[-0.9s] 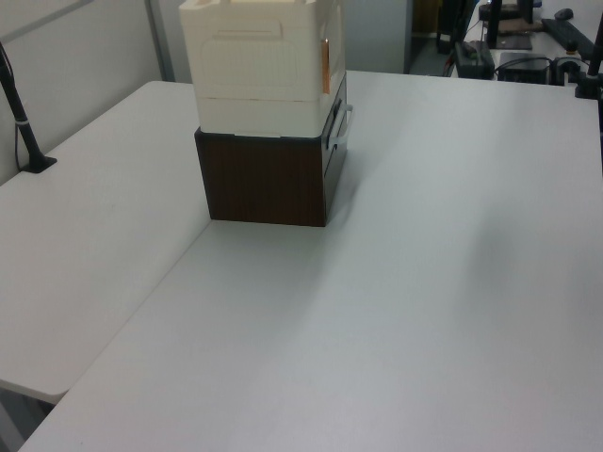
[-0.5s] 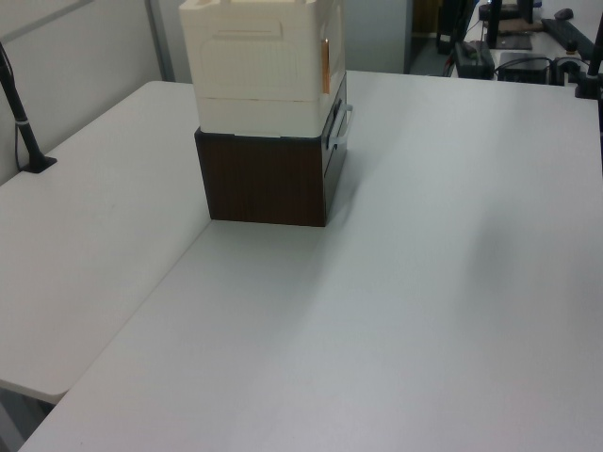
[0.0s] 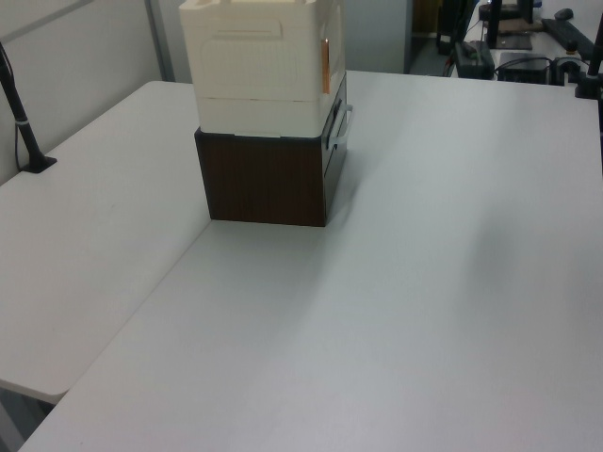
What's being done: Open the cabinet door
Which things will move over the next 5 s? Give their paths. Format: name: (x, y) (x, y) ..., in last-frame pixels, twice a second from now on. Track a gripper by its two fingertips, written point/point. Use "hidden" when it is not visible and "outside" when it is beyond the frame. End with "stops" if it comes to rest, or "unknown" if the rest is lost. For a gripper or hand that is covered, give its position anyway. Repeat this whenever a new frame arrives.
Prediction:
cream cabinet door with orange handle: (332, 43) (332, 43) (332, 43) (332, 43) (332, 43) (331, 43) (331, 43) (339, 43) (366, 39) (392, 27) (397, 16)
gripper: (457, 39)/(445, 53) (455, 39)/(446, 55) (436, 38)/(434, 54) (390, 40)/(387, 47) (346, 39)/(343, 45) (327, 49)/(324, 53) (326, 50)/(324, 52) (341, 51)/(340, 53) (389, 45)/(387, 47) (468, 17)/(454, 22) outside

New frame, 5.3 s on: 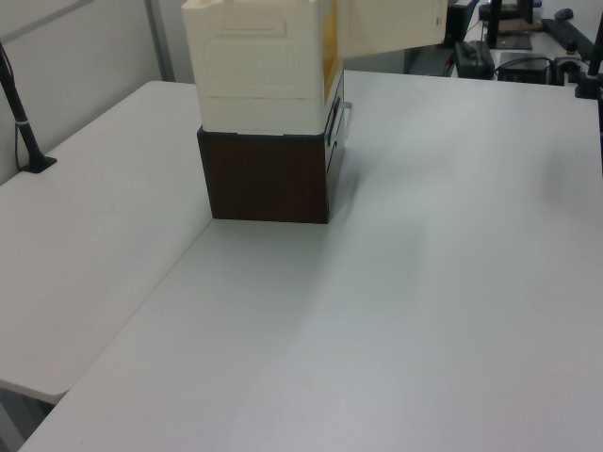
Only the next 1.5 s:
gripper: outside (475, 1)/(458, 10) (454, 53)/(443, 67) (453, 55)/(442, 72)

